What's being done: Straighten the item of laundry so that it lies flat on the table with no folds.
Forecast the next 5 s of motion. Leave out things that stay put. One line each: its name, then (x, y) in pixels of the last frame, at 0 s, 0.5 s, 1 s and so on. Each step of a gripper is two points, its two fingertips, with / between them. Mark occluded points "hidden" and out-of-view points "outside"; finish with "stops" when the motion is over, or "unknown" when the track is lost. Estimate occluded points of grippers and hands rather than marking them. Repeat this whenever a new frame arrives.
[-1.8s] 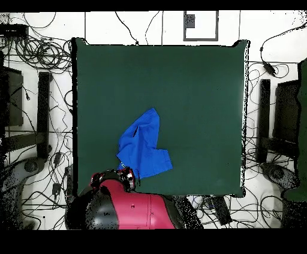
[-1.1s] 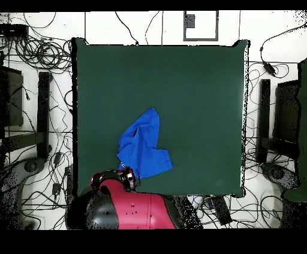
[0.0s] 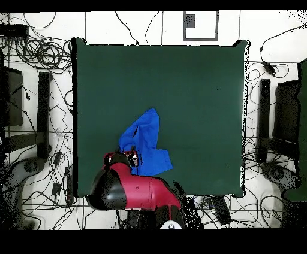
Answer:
gripper: (122, 148)/(132, 147) (124, 150)/(133, 149) (126, 154)/(135, 153) (126, 156)/(135, 155) (122, 162)/(130, 160) (120, 163)/(129, 161) (120, 163)/(129, 161) (120, 163)/(129, 161) (120, 162)/(129, 161) (124, 160)/(124, 160) (124, 161)/(124, 161)

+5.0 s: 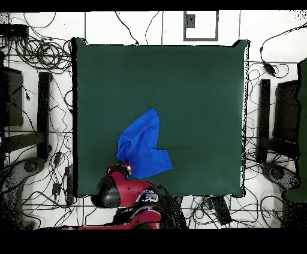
blue T-shirt: (142, 150) (142, 149) (140, 145) (136, 141) stops
gripper: (124, 161)/(124, 161) (125, 160)/(125, 160) (124, 152)/(124, 152) (125, 147)/(125, 147) (125, 146)/(125, 146) (125, 147)/(125, 147) (125, 150)/(125, 150) (124, 150)/(124, 150) (122, 150)/(122, 150) (121, 150)/(121, 150) (119, 150)/(119, 150)

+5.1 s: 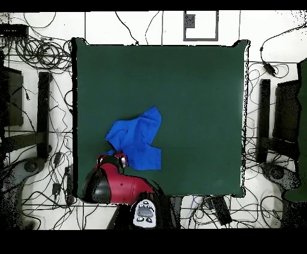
blue T-shirt: (134, 142) (132, 143) (130, 143) stops
gripper: (119, 150)/(119, 150) (117, 150)/(117, 150) (113, 151)/(113, 151) (109, 151)/(109, 151) (109, 149)/(109, 149) (114, 146)/(114, 146) (114, 146)/(114, 146) (114, 146)/(114, 146) (111, 144)/(120, 145) (111, 144)/(120, 145) (109, 142)/(117, 143)

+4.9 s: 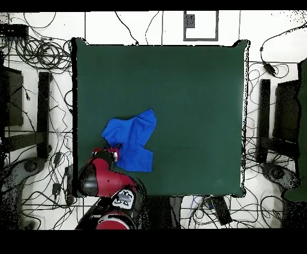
gripper: (111, 144)/(119, 144) (106, 139)/(116, 139) (109, 135)/(119, 136) (119, 137)/(128, 138) (130, 142)/(139, 142) (129, 146)/(138, 146) (128, 157)/(138, 157) (135, 163)/(144, 163) (137, 169)/(146, 168) (135, 172)/(144, 171) (134, 174)/(142, 174)

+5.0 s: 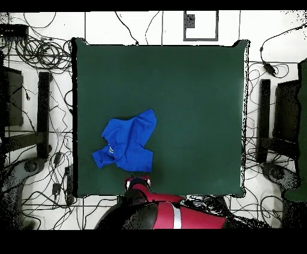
gripper: (134, 174)/(142, 174) (136, 172)/(145, 171) (146, 165)/(155, 164) (146, 166)/(155, 166) (140, 168)/(149, 168) (138, 169)/(146, 169) (139, 167)/(147, 167) (141, 159)/(149, 160) stops

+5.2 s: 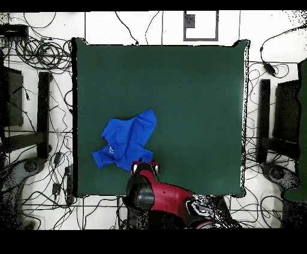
blue T-shirt: (128, 144) (128, 144) (128, 144) (128, 144) (128, 144) (128, 144) (128, 144) (128, 144) (128, 145) (130, 145) (139, 146)
gripper: (142, 157)/(151, 158) (143, 158)/(152, 158) (144, 158)/(152, 158) (146, 157)/(147, 157) (146, 157)/(146, 157) (146, 157)/(146, 157) (147, 158)/(147, 158) (147, 158)/(147, 158) (147, 159)/(147, 159) (148, 161)/(148, 161) (167, 157)/(167, 157)

